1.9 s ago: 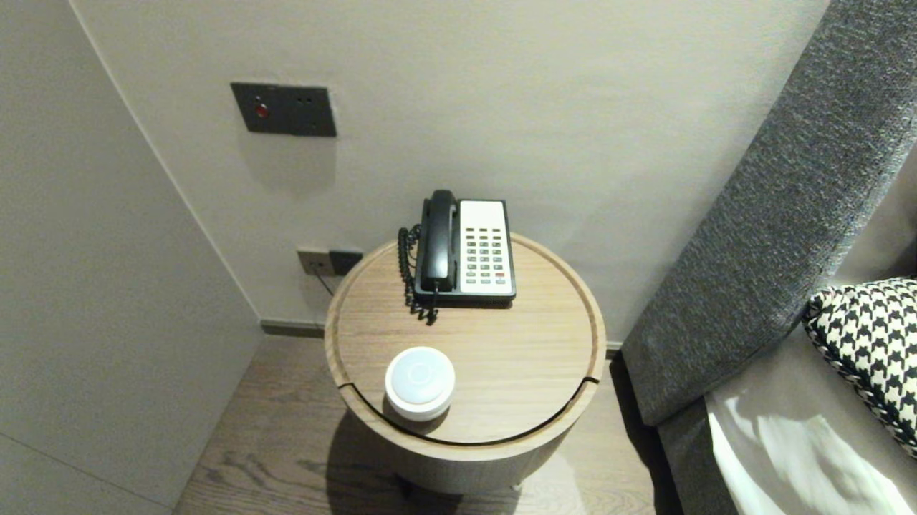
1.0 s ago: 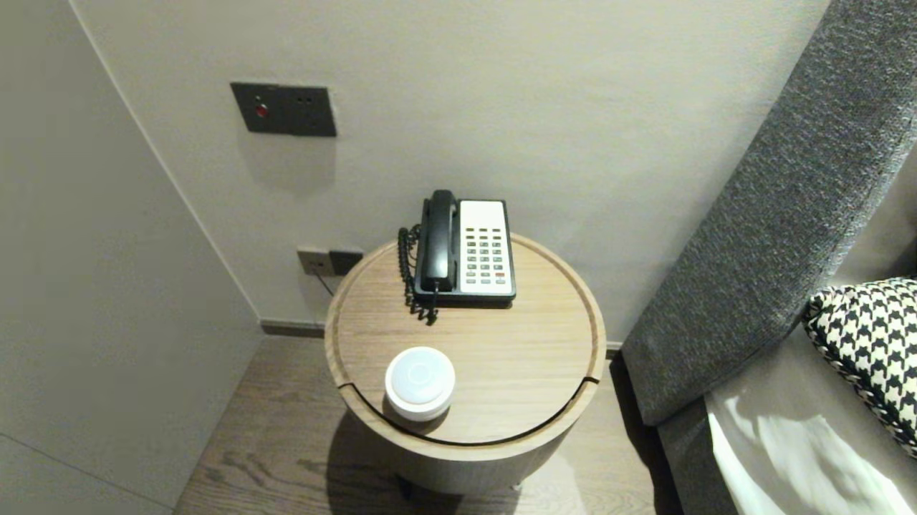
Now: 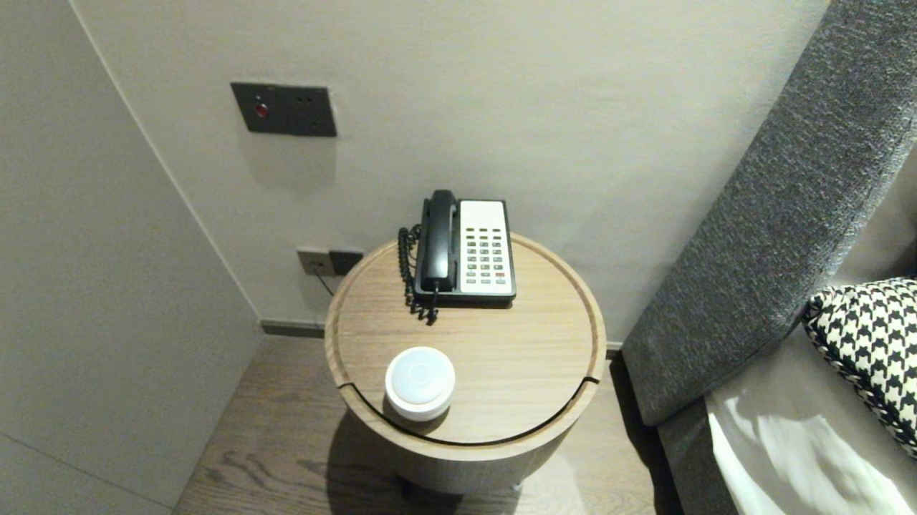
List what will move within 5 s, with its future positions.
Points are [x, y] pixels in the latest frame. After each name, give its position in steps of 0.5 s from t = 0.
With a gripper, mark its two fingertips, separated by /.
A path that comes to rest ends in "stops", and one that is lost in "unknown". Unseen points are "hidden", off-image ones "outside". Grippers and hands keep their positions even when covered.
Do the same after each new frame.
curved wooden drawer: [467, 433] [467, 433] [467, 433] [467, 433] [467, 433] [467, 435] [468, 441] [468, 447] [468, 453] stops
robot's left gripper: outside outside [86, 386]/[88, 385] [239, 374]/[240, 373] [315, 372]/[316, 372] [355, 379]/[356, 378] [370, 390]/[372, 390] [377, 410]/[378, 409] [368, 429]/[369, 429] [356, 457]/[357, 457] [362, 427]/[363, 427]

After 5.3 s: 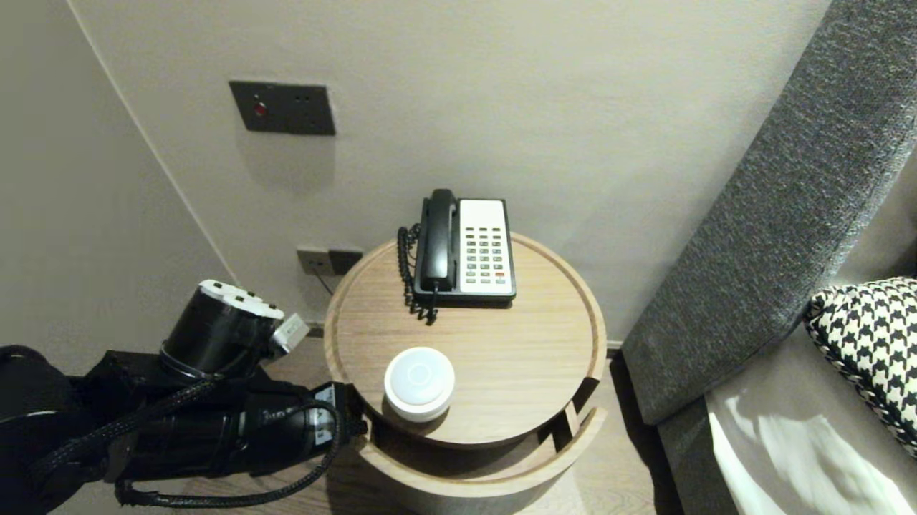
curved wooden drawer: [468, 456] [470, 460] [471, 469] [472, 480] [474, 491] [475, 499] [476, 506] stops
robot's left gripper: [365, 431]/[367, 431] [365, 441]/[366, 441] [372, 456]/[373, 456] [377, 456]/[378, 455] [375, 490]/[377, 490] outside outside outside outside [309, 411]/[311, 411] [297, 339]/[299, 339]

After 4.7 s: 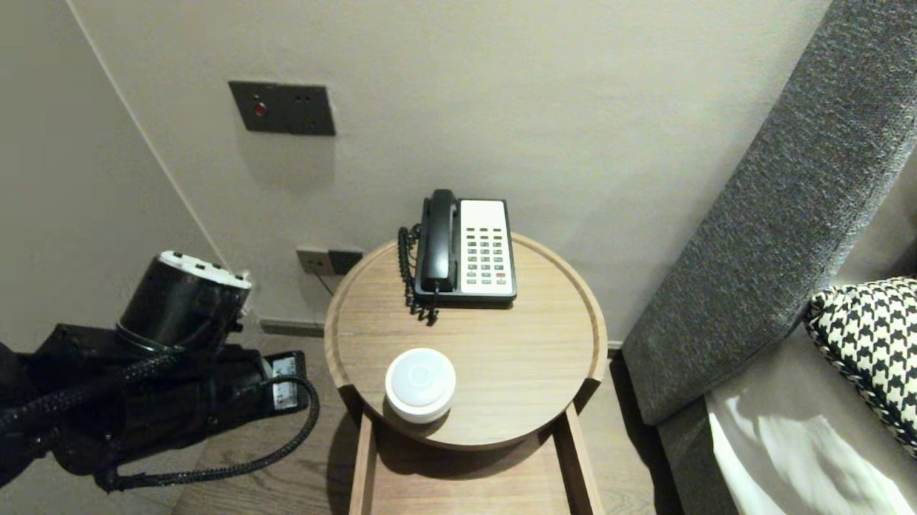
robot's left gripper: [302, 383]/[303, 383] [302, 323]/[304, 323] [355, 327]/[373, 323] [366, 348]/[428, 341] [383, 360]/[459, 356] [382, 369]/[464, 368] [386, 378]/[470, 380] [390, 386]/[475, 390] [386, 385]/[470, 389] [393, 390]/[459, 392] [394, 387]/[460, 389]

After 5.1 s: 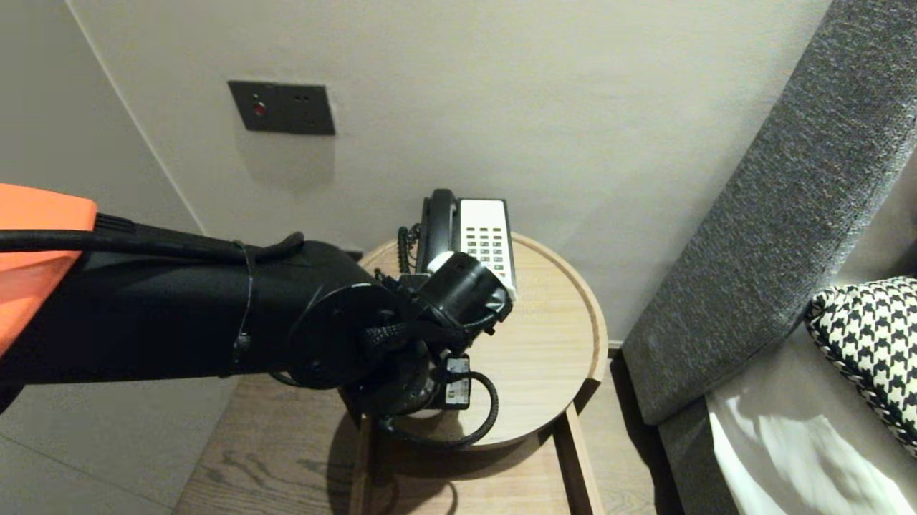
robot's left gripper: [394, 384]/[460, 387] [402, 415]/[478, 423] [387, 510]/outside outside outside outside outside outside outside [412, 491]/outside [416, 502]/outside

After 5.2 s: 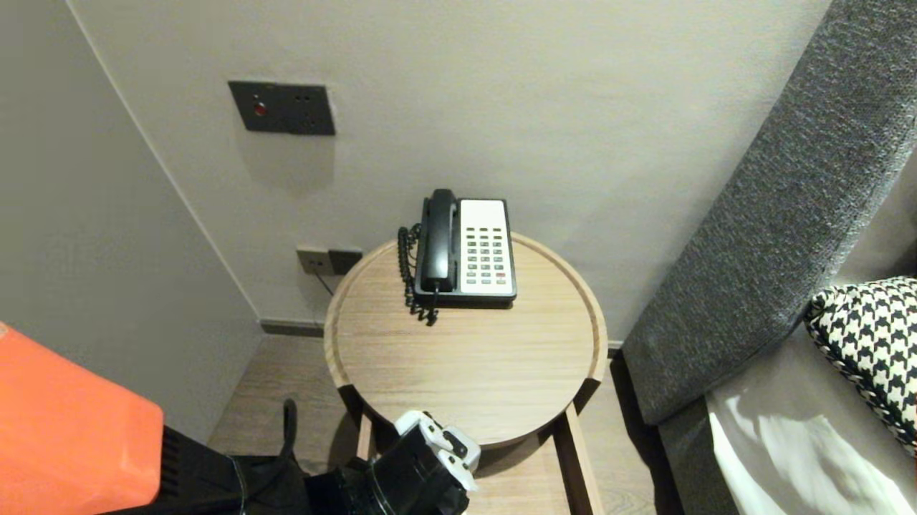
robot's left gripper: [415, 509]/outside outside outside outside outside [411, 510]/outside [420, 485]/outside [405, 468]/outside [348, 476]/outside [295, 512]/outside outside

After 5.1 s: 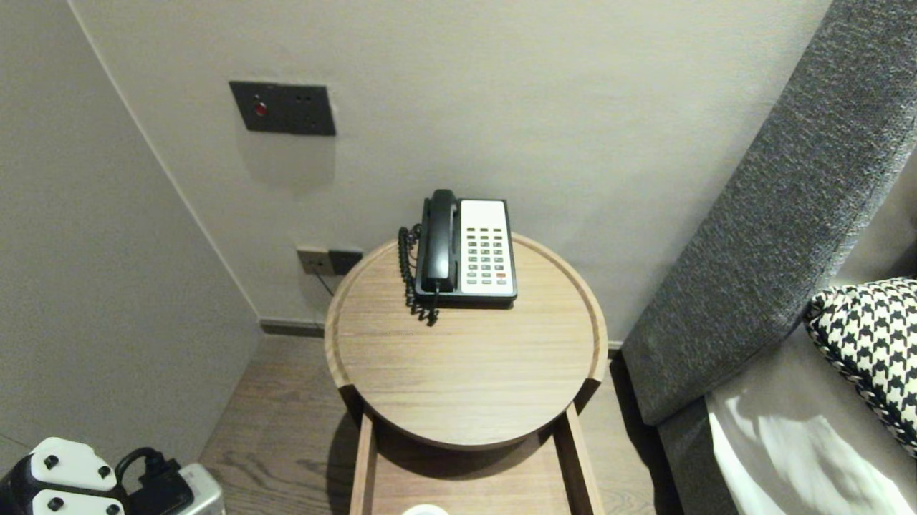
white round container: [424, 514] [424, 514] [424, 514] [424, 514] [424, 514] [424, 514] [424, 490] [424, 468] [424, 456] [424, 442] [426, 422]
curved wooden drawer: [477, 512] [477, 512] [477, 512] [477, 512] [477, 512] [477, 512] [475, 499] [474, 487] [473, 481] [472, 473] [470, 462]
robot's left gripper: outside outside outside outside outside outside outside outside [340, 505]/[341, 505] [343, 486]/[344, 487] [347, 462]/[348, 462]

